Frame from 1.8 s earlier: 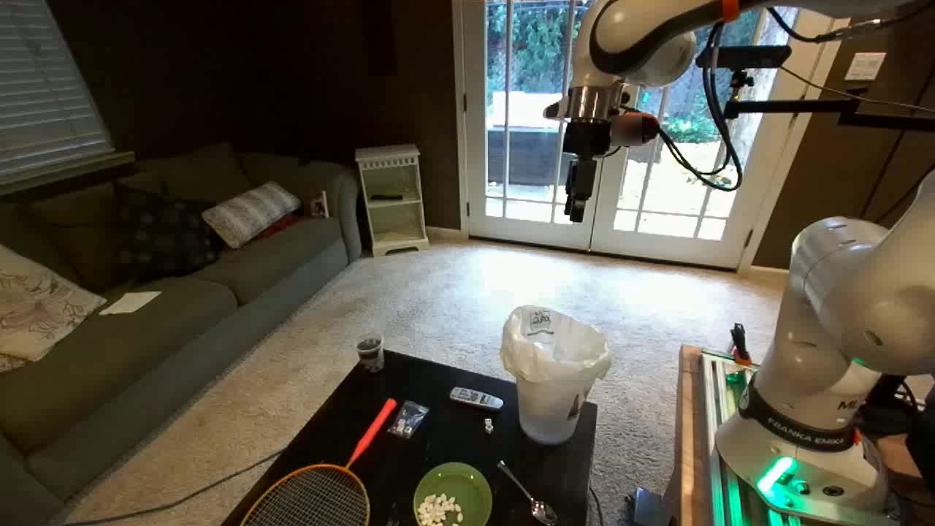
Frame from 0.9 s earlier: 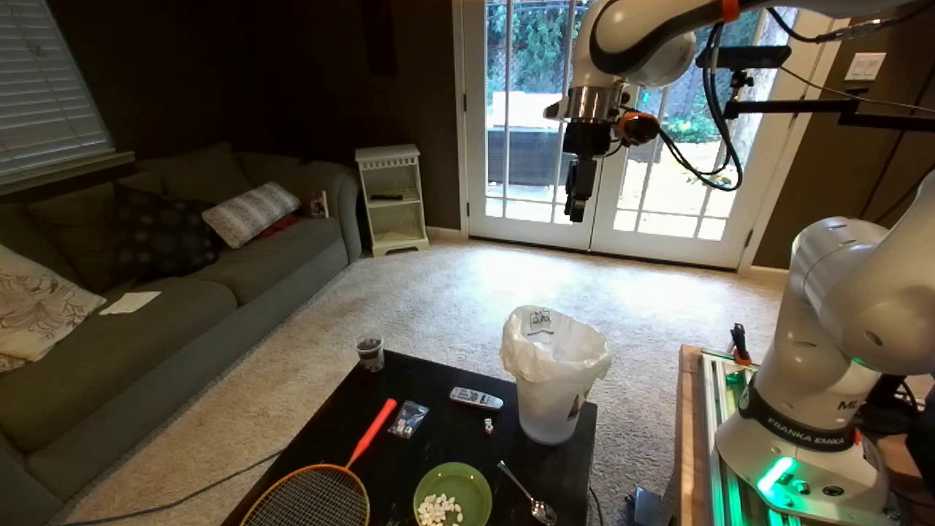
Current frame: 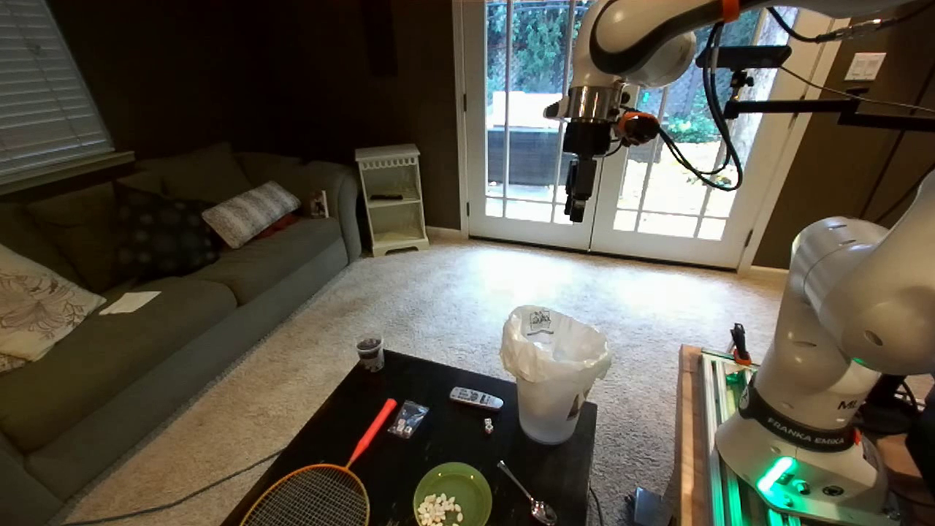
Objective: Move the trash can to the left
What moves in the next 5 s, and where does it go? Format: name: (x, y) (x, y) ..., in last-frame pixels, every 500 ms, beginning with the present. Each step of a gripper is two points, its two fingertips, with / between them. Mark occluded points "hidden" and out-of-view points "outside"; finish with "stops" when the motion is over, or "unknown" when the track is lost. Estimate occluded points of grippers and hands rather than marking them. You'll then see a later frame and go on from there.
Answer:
gripper: (571, 214)/(576, 221) (571, 214)/(576, 221) (571, 214)/(576, 221) (571, 214)/(576, 221) (554, 235)/(555, 242) (539, 298)/(534, 310) (537, 304)/(530, 317) (528, 315)/(512, 328) (534, 332)/(514, 346) (528, 341)/(512, 353) (522, 349)/(516, 352)

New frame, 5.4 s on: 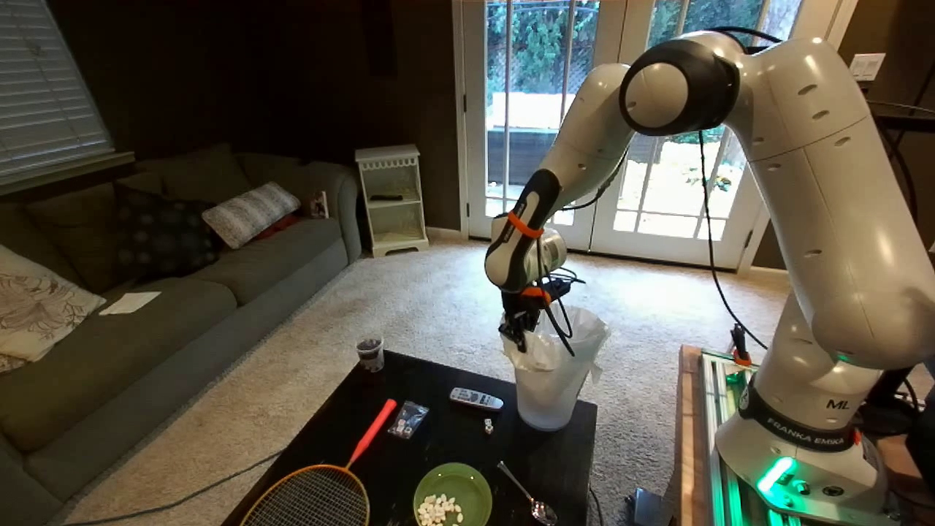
white trash can with plastic liner: (552, 364) (530, 339) (508, 336) (467, 348) (390, 389) (345, 418) (340, 433) (353, 422) (377, 415) (390, 419) (391, 424)
gripper: (524, 348)/(523, 349) (511, 337)/(511, 338) (480, 339)/(480, 340) (467, 344)/(467, 346) (394, 380)/(395, 382) (350, 419)/(351, 421) (355, 430)/(356, 431) (364, 425)/(365, 427) (395, 414)/(396, 416) (402, 414)/(402, 416) (400, 422)/(400, 423)

